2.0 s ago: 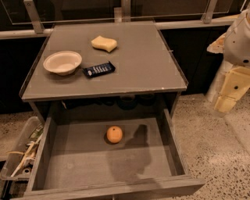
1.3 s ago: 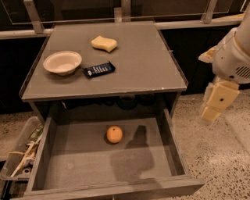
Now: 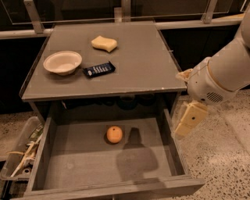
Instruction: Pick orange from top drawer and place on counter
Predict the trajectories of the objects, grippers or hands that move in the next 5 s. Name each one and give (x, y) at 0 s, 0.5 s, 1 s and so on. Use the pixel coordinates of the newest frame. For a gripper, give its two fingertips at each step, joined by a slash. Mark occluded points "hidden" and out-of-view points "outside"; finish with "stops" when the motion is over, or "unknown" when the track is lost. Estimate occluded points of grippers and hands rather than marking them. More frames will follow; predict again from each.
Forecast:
robot gripper: (175, 137)/(176, 76) (160, 143)/(163, 85) (143, 146)/(149, 93) (137, 145)/(144, 94) (132, 145)/(137, 98) (130, 149)/(136, 103) (128, 153)/(134, 107) (122, 153)/(129, 109) (117, 156)/(123, 114) (112, 159)/(118, 119) (110, 154)/(115, 125)

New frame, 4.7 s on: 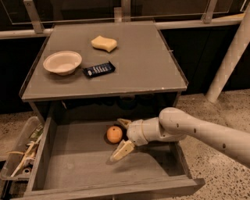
orange: (114, 134) (112, 137) (112, 138) (113, 138) (119, 136) (126, 131) (131, 117) (134, 104) (136, 100) (141, 75) (142, 60)
robot gripper: (111, 160)/(118, 120) (109, 151)/(113, 127) (108, 148)/(112, 130) (110, 147)/(113, 129) (115, 146)/(119, 127) (122, 143)/(125, 120) (126, 130)/(130, 105) (129, 118)/(133, 91) (131, 113)/(135, 87) (136, 86)/(141, 64) (136, 70)/(143, 51)

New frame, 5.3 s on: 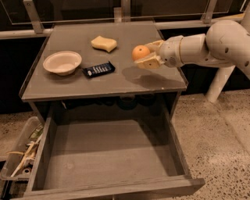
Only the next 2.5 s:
orange: (141, 54) (140, 55) (141, 57) (142, 58) (141, 59) (146, 56)
robot gripper: (135, 62)/(143, 46) (134, 63)/(142, 48) (135, 64)/(144, 50) (135, 65)/(145, 51) (135, 66)/(145, 51) (135, 73)/(152, 46)

